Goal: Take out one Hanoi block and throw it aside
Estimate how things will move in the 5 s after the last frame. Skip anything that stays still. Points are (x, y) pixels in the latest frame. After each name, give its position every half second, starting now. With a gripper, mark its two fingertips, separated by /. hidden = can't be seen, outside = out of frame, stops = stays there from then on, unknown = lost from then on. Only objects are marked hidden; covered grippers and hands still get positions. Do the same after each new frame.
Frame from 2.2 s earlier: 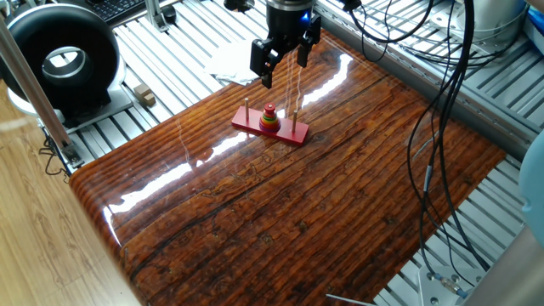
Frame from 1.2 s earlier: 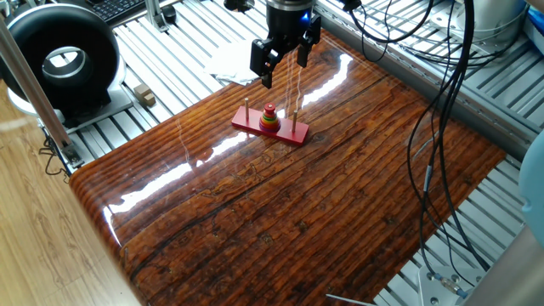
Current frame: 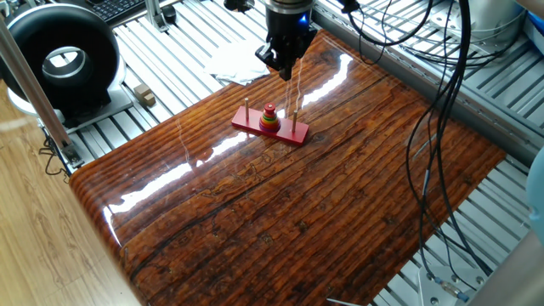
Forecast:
gripper: (285, 78)/(286, 78) (283, 79)/(284, 79) (280, 86)/(280, 86) (283, 93)/(284, 93) (296, 95)/(297, 95) (276, 98)/(285, 91) (247, 97)/(270, 79) (248, 96)/(270, 76) (254, 103)/(274, 85) (258, 110)/(275, 94) (259, 113)/(275, 99)

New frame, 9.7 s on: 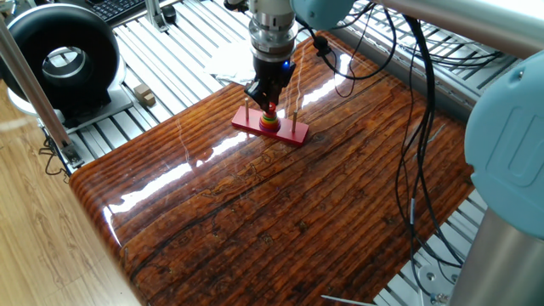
small red Hanoi ring: (270, 106) (269, 101) (265, 98) (260, 97) (264, 91) (269, 85) (280, 92) (288, 98) (292, 102) stops
gripper: (267, 108)/(271, 105) (267, 105)/(271, 102) (264, 100)/(268, 98) (258, 100)/(261, 98) (260, 92)/(262, 90) (266, 86)/(268, 85) (276, 91)/(278, 89) (285, 99)/(287, 97) (288, 104)/(290, 101) (289, 107)/(293, 102) (288, 109)/(294, 101)

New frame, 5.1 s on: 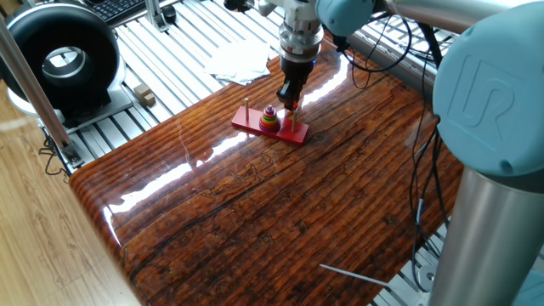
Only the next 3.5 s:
gripper: (287, 109)/(294, 100) (287, 111)/(295, 101) (289, 109)/(296, 100) (290, 97)/(292, 94) (278, 91)/(278, 91) (267, 98)/(267, 98) (263, 108)/(263, 108) (256, 109)/(256, 109)

